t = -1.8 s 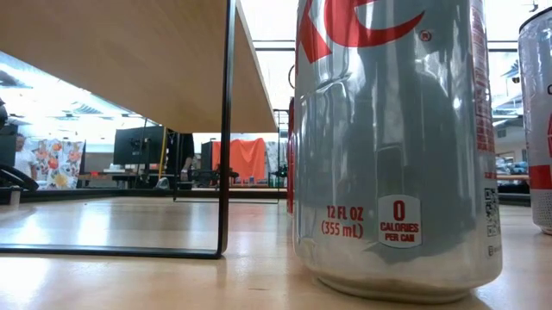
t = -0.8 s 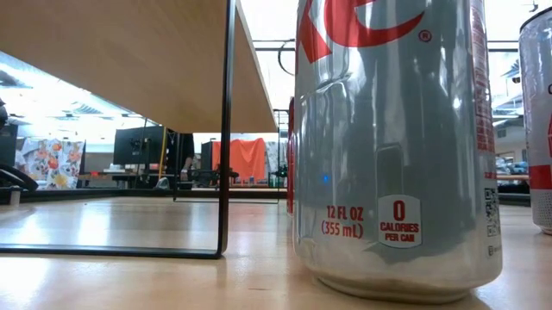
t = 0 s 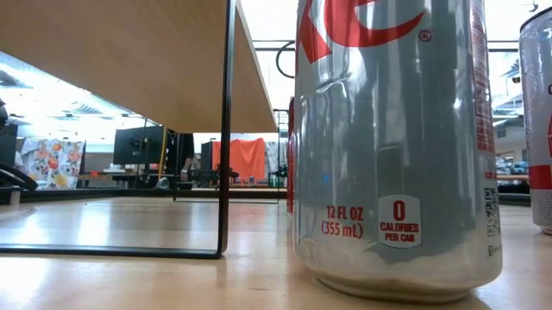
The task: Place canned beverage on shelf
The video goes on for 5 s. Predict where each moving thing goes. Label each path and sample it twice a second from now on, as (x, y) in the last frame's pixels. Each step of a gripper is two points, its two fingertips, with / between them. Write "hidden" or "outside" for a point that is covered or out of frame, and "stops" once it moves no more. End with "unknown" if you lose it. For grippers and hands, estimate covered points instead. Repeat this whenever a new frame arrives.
red soda can: hidden hidden hidden hidden (267, 59) (267, 68) (267, 54) (265, 27) (257, 35) (251, 45) hidden
gripper: outside outside outside outside (265, 30)/(278, 41) (266, 43)/(279, 52) (269, 27)/(281, 37) (270, 3)/(280, 11) (255, 6)/(267, 17) (243, 19)/(255, 36) (242, 42)/(251, 64)

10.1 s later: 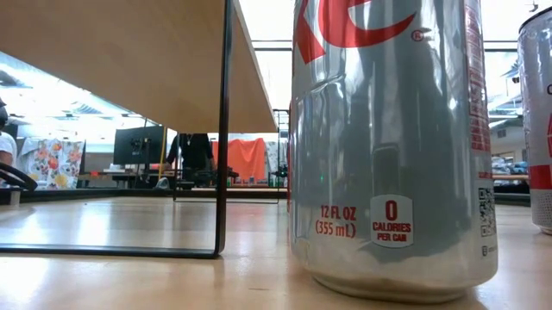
silver soda can: hidden (300, 168) hidden hidden (282, 25) (264, 9) (254, 5) (246, 3) (243, 2) hidden hidden

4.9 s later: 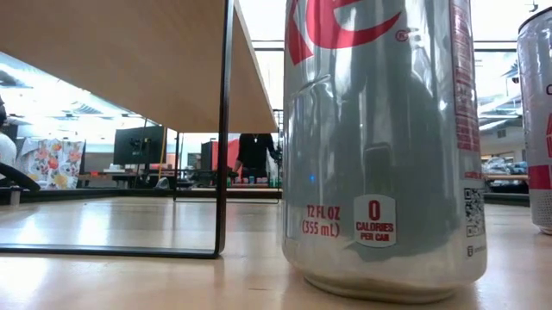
silver soda can: hidden hidden hidden (254, 3) (253, 10) (261, 31) (244, 39) stops

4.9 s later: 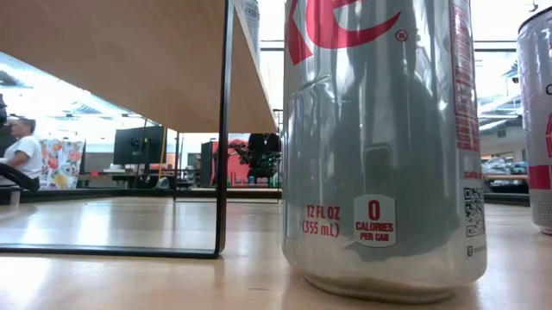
gripper: outside (267, 28)/(270, 51) (261, 28)/(265, 51) (251, 29)/(257, 52) (244, 31)/(252, 53) (248, 35)/(257, 53) (242, 20)/(250, 36) (241, 10)/(246, 18) (246, 14)/(254, 37) (255, 6)/(263, 30) (269, 4)/(274, 28)

